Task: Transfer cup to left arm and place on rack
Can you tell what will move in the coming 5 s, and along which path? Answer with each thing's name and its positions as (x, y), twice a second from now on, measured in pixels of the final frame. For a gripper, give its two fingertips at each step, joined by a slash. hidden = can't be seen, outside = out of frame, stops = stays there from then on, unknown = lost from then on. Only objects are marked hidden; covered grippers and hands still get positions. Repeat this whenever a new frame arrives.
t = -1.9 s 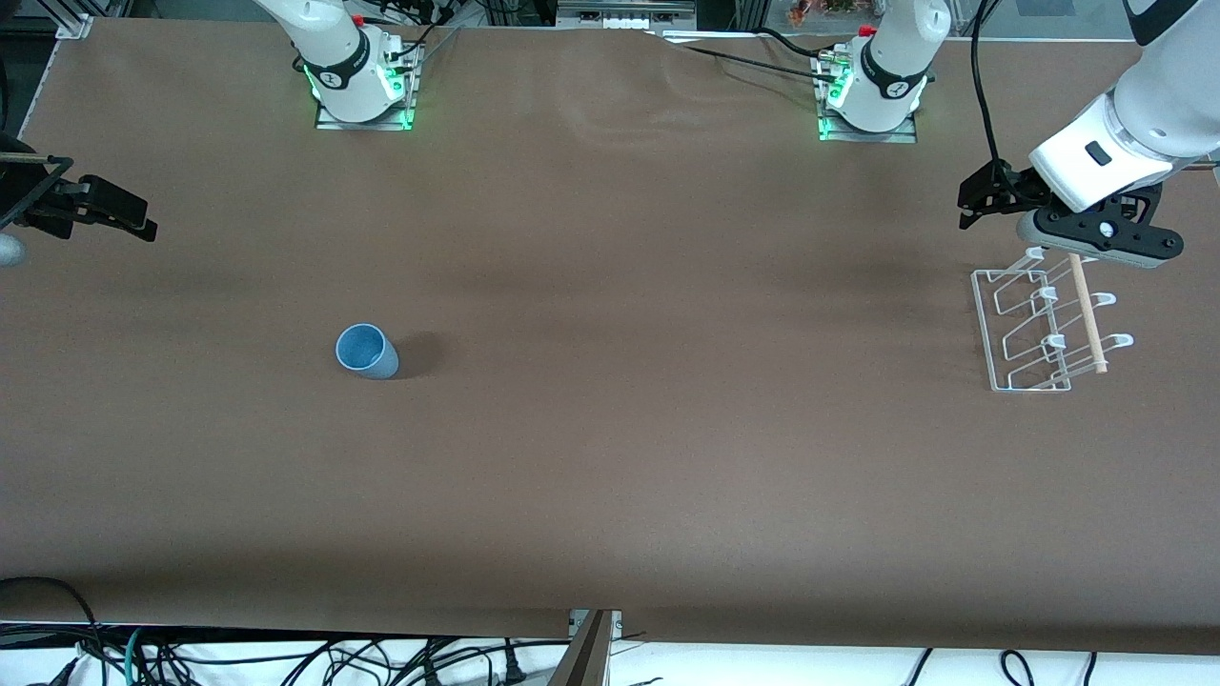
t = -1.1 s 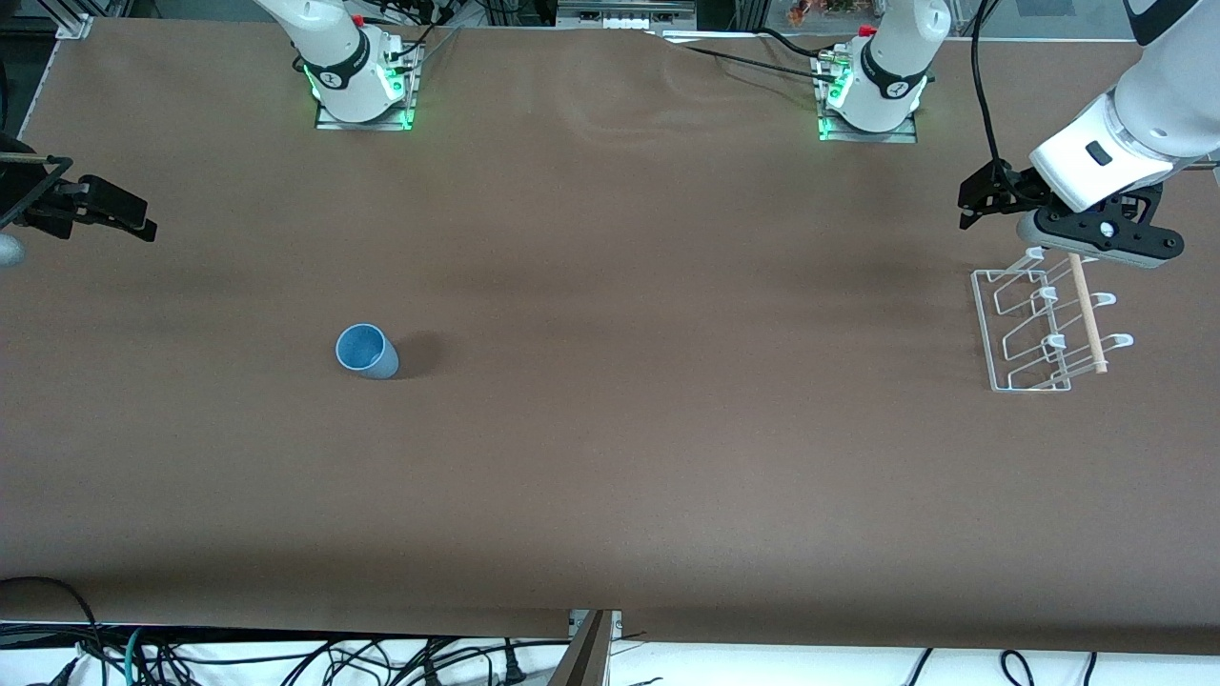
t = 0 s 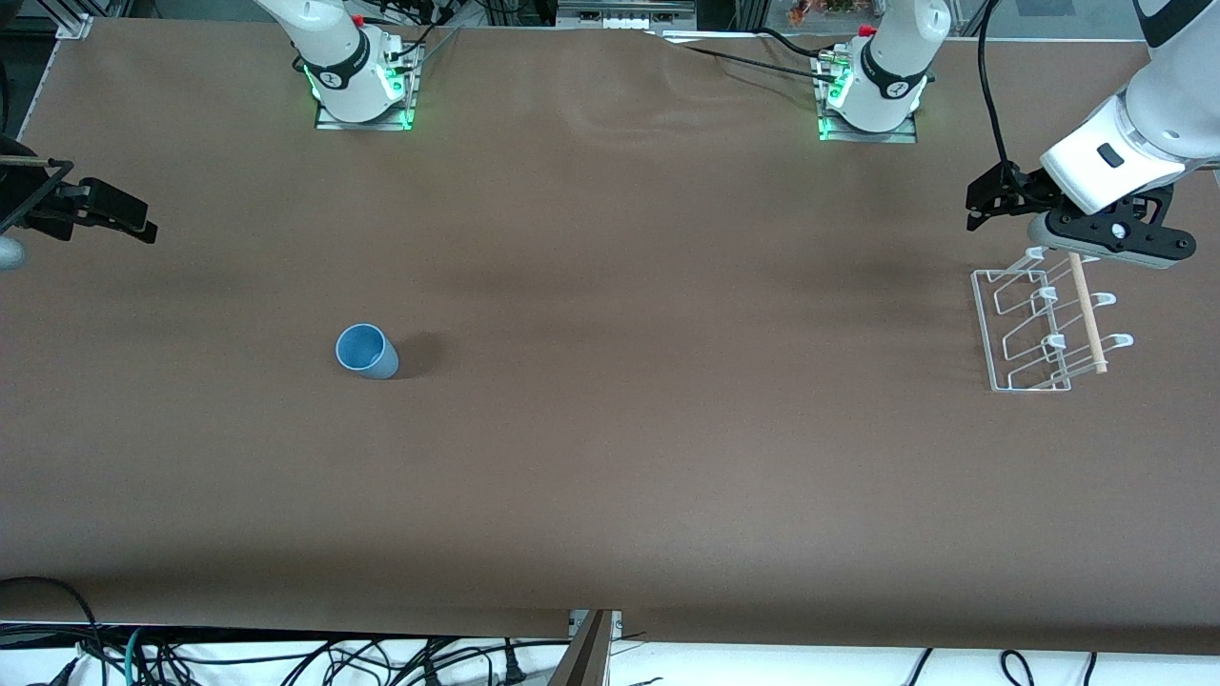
blue cup: (368, 351) (368, 351) (368, 351) (368, 351) (368, 351) (368, 351) (368, 351) (373, 353) (383, 358) (393, 363) (459, 351)
robot's left gripper: (972, 224)/(1048, 240) (972, 224)/(1048, 240) (972, 224)/(1048, 240) (972, 224)/(1048, 240) (972, 224)/(1048, 240) (972, 224)/(1048, 240) (972, 223)/(1047, 240) (971, 223)/(1047, 240) (969, 223)/(1045, 240) (956, 222)/(1030, 240) (895, 237)/(958, 260)
robot's right gripper: (73, 233)/(151, 236) (112, 268)/(183, 271) (182, 325)/(244, 327) (244, 348)/(298, 350) (282, 344)/(334, 348) (296, 344)/(346, 348) (314, 348)/(357, 350) (335, 351)/(340, 351) (335, 357)/(338, 357) (364, 363)/(366, 363) (435, 351)/(438, 351)

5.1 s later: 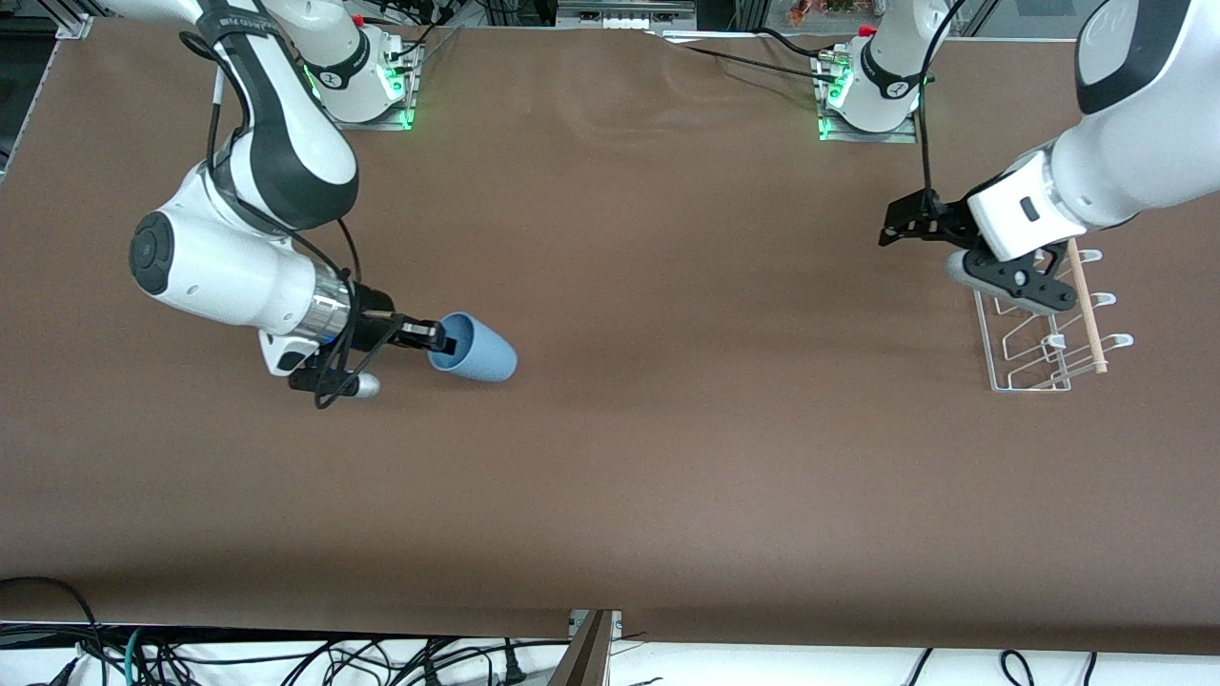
blue cup: (473, 349) (573, 324) (637, 298) (666, 270) (677, 258) (687, 256) (694, 259) (700, 260) (699, 253) (705, 245) (729, 239)
robot's left gripper: (882, 239)/(943, 263) (805, 226)/(861, 258) (764, 229)/(810, 269) (727, 250)/(755, 302) (722, 242)/(732, 307) (726, 244)/(728, 309) (710, 226)/(707, 292) (705, 234)/(702, 285) (705, 231)/(701, 282) (709, 225)/(704, 276) (737, 207)/(737, 257)
robot's right gripper: (451, 347)/(454, 347) (553, 328)/(556, 328) (614, 298)/(616, 298) (646, 268)/(648, 268) (653, 261)/(655, 261) (660, 255)/(663, 255) (669, 261)/(672, 261) (675, 261)/(678, 260) (672, 262)/(681, 261) (646, 270)/(688, 267) (574, 294)/(615, 295)

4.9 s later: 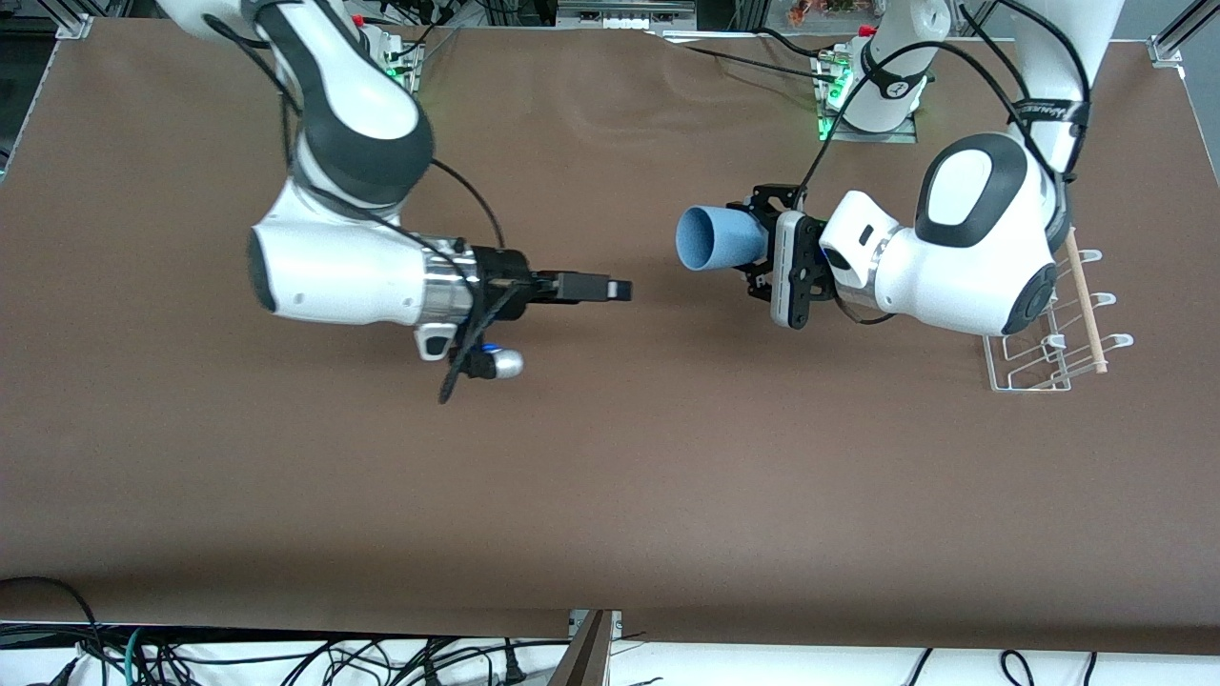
blue cup: (721, 238) (793, 246) hidden hidden (1079, 240) (1089, 255) (1090, 263) (1087, 270) (1083, 272) hidden hidden
robot's left gripper: (731, 209)/(729, 259) (805, 212)/(814, 258) (890, 197)/(913, 238) (996, 199)/(1029, 236) (1063, 210)/(1103, 240) (1069, 227)/(1113, 253) (1080, 241)/(1124, 266) (1072, 246)/(1117, 270) (1067, 252)/(1111, 276) (1049, 255)/(1105, 286) (1005, 257)/(1061, 290)
robot's right gripper: (587, 292)/(629, 292) (462, 315)/(506, 319) (359, 318)/(411, 326) (196, 296)/(265, 312) (105, 280)/(186, 291) (70, 272)/(153, 279) (76, 263)/(159, 264) stops

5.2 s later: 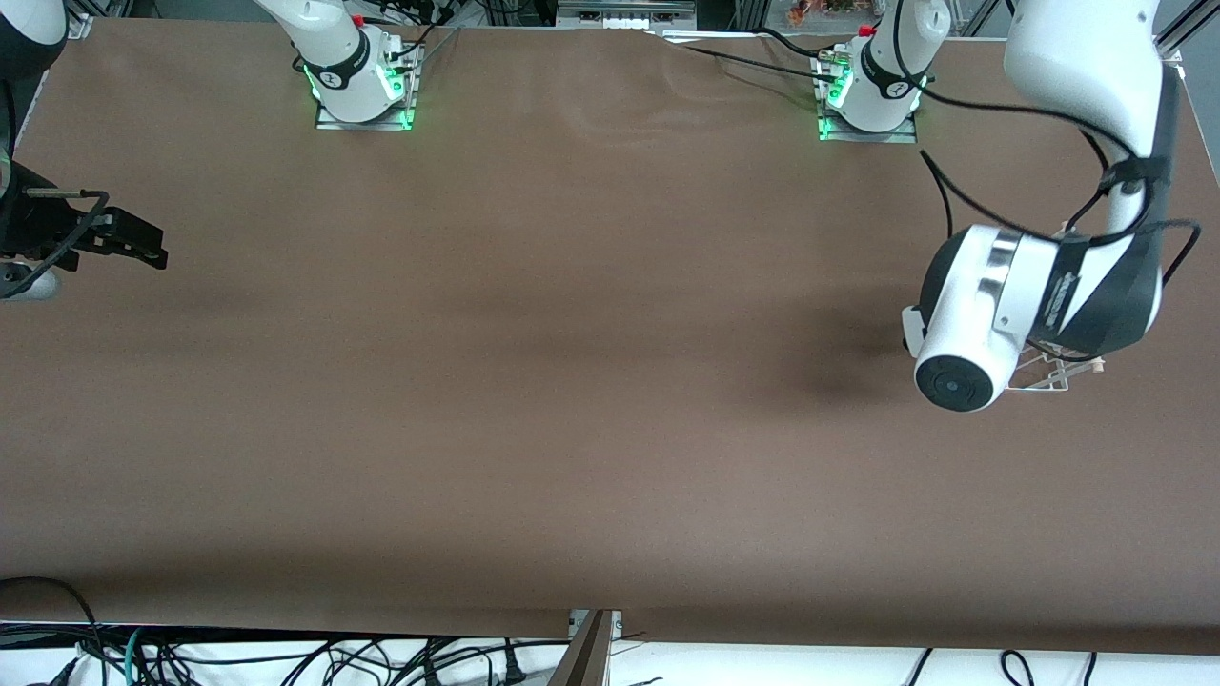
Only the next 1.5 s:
robot's left gripper: (983, 259)/(1041, 294) (934, 278)/(1000, 310) (921, 295)/(990, 322) (938, 281)/(1008, 292)

